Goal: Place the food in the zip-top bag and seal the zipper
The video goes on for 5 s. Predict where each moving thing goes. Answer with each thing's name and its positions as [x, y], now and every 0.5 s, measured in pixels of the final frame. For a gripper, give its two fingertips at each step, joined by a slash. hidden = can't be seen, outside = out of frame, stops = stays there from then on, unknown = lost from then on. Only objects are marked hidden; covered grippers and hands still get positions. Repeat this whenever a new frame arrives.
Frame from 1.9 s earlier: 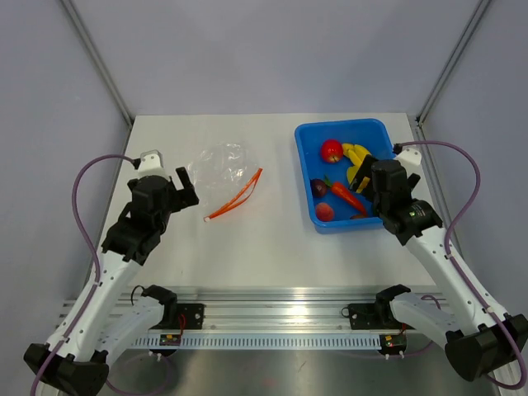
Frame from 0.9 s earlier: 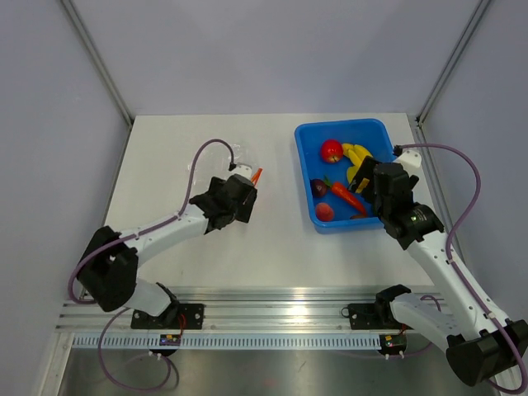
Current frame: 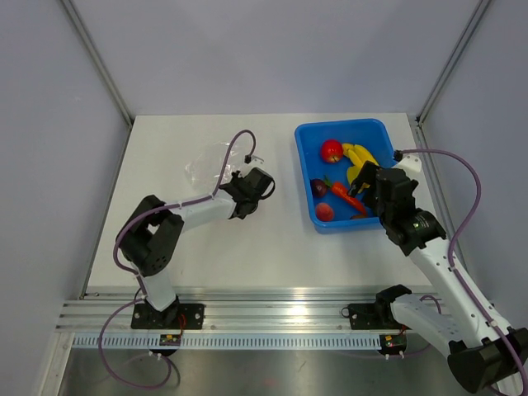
clear zip-top bag with orange zipper: [222, 174] [253, 158] [266, 163] [262, 168] [252, 174] [253, 184] [253, 189] [253, 184] [257, 187] [256, 190] [247, 187]
robot's left gripper: [227, 192]/[228, 193] [239, 166]/[239, 166] [248, 176]/[248, 176] [248, 180]/[248, 180] [217, 158]/[217, 158] [230, 200]/[244, 202] [236, 198]/[247, 199] [236, 198]/[236, 198] [237, 202]/[243, 202] [244, 206]/[244, 206] [225, 190]/[225, 190]
robot's right gripper: [354, 182]/[382, 193] [302, 183]/[328, 186] [266, 180]/[292, 180] [275, 182]/[275, 182] [271, 175]/[271, 175] [265, 194]/[265, 194] [261, 196]/[261, 196] [265, 194]/[265, 194] [266, 194]/[266, 194] [265, 194]/[265, 194] [272, 199]/[272, 199]

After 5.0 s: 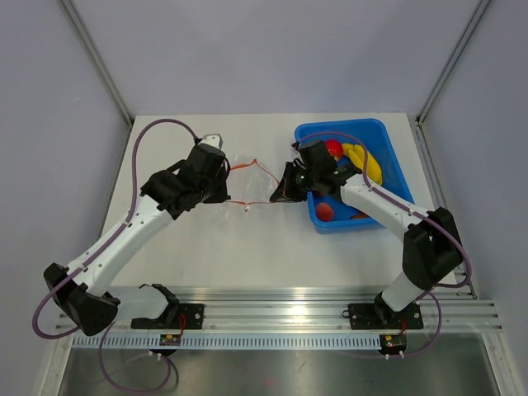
clear zip-top bag with orange zipper: [247, 187] [245, 205] [244, 201] [243, 199] [243, 199] [243, 199] [246, 195] [260, 189] [272, 191] [269, 193] [267, 195]
yellow banana bunch: [365, 163] [365, 163] [365, 163] [365, 163] [364, 163] [355, 160] [349, 147] [309, 150] [300, 154] [284, 154] [285, 170]
yellow starfruit: hidden hidden [357, 179] [357, 179] [356, 180] [347, 184] [346, 185] [346, 185] hidden [346, 185] [346, 185]
robot's left gripper: [225, 192]/[225, 192] [235, 211]/[235, 211] [239, 205]/[239, 205] [240, 204]/[240, 204] [241, 204]/[241, 204] [241, 204]/[241, 204] [241, 203]/[241, 203] [255, 194]/[255, 194] [264, 196]/[264, 196] [266, 196]/[266, 196] [266, 191]/[266, 191]
robot's right gripper: [272, 199]/[272, 199] [273, 202]/[283, 205] [287, 173]/[306, 177] [357, 165]/[381, 178] [359, 173]/[378, 186] [366, 184]/[370, 187] [373, 169]/[377, 172] [330, 165]/[335, 166] [329, 165]/[334, 164] [317, 157]/[323, 155] [312, 170]/[317, 167]

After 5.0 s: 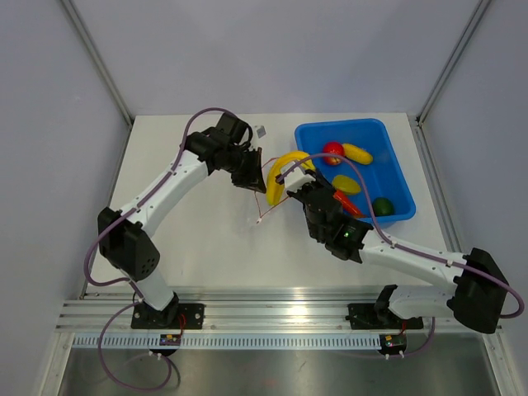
clear zip-top bag with orange zipper: [267, 195] [267, 198] [269, 200] [268, 195] [267, 195] [269, 181] [265, 181] stops
yellow banana bunch: [285, 172] [280, 188] [274, 207] [267, 203] [265, 203] [276, 195] [270, 196] stops
robot's left gripper: [266, 191]/[266, 191] [266, 192]/[266, 192] [268, 192]/[268, 192] [269, 190]/[269, 190] [268, 190]/[268, 190] [255, 179]/[255, 179] [257, 176]/[257, 176] [258, 168]/[258, 168] stops
robot's right gripper: [312, 171]/[316, 168] [302, 183]/[306, 179] [290, 179]/[305, 166] [309, 182]/[331, 177] [282, 197]/[302, 195] [287, 175]/[287, 175] [274, 172]/[296, 168] [326, 148]/[353, 144] [334, 188]/[354, 176] [339, 184]/[357, 174] [344, 185]/[359, 178]

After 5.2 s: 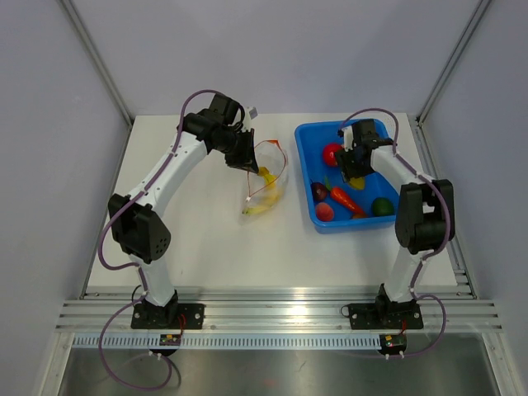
yellow starfruit: [355, 179] [331, 152] [278, 138] [262, 145] [265, 169] [260, 188] stops
robot's right gripper: [345, 180]/[362, 174] [325, 152]/[343, 145] [263, 147]/[278, 138] [256, 155]/[271, 149] [260, 168]/[281, 160] [305, 138]/[320, 138] [346, 156]/[368, 149] [351, 170]/[368, 158] [349, 168]/[364, 154] [347, 153]/[362, 137] [345, 160]/[357, 148]

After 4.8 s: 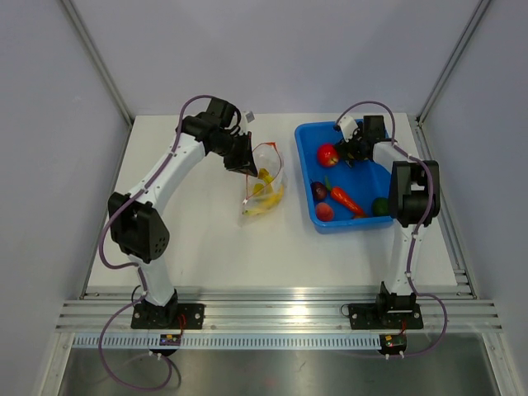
oblong yellow vegetable: [356, 153] [355, 153] [357, 152] [322, 138] [277, 141] [263, 145] [264, 153] [265, 155] [263, 160] [267, 167] [269, 172]
robot's right gripper: [345, 160]/[360, 145] [345, 165]/[358, 153] [353, 163]/[363, 157] [332, 142]/[344, 134] [270, 151]/[280, 141] [259, 156]/[268, 149] [260, 162]/[269, 156] [266, 169]/[276, 164] [265, 169]/[276, 162] [272, 179]/[286, 171] [265, 174]/[284, 162]

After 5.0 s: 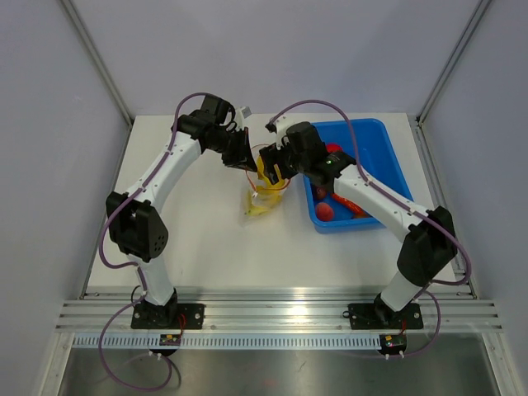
clear zip-top bag with orange zipper: [266, 181] [266, 181] [266, 181] [266, 174] [260, 160] [263, 179] [265, 180] [266, 181] stops
yellow banana bunch: [266, 196] [266, 196] [266, 196] [269, 192] [265, 168] [265, 188] [266, 189] stops
yellow starfruit: [258, 196] [258, 196] [258, 196] [260, 190] [252, 171] [255, 183] [256, 185] [257, 186] stops
oblong yellow vegetable: [269, 172] [269, 172] [269, 172] [265, 179] [258, 164] [269, 180] [271, 182] stops
robot's left gripper: [257, 169]/[257, 169] [256, 169]/[256, 169] [256, 169]/[256, 169] [254, 165]/[254, 165] [249, 145]/[251, 145] [221, 160]/[243, 160] [216, 200]/[231, 202] [225, 190]/[235, 202] [239, 196]/[243, 203] [246, 204]/[246, 205] [246, 199]/[246, 199]
robot's right gripper: [265, 173]/[285, 161] [272, 166]/[293, 155] [284, 170]/[297, 166] [284, 159]/[284, 159] [281, 162]/[281, 162] [278, 183]/[278, 183] [285, 184]/[286, 184] [283, 179]/[284, 179] [283, 179]/[283, 179] [288, 171]/[288, 171] [286, 167]/[289, 166]

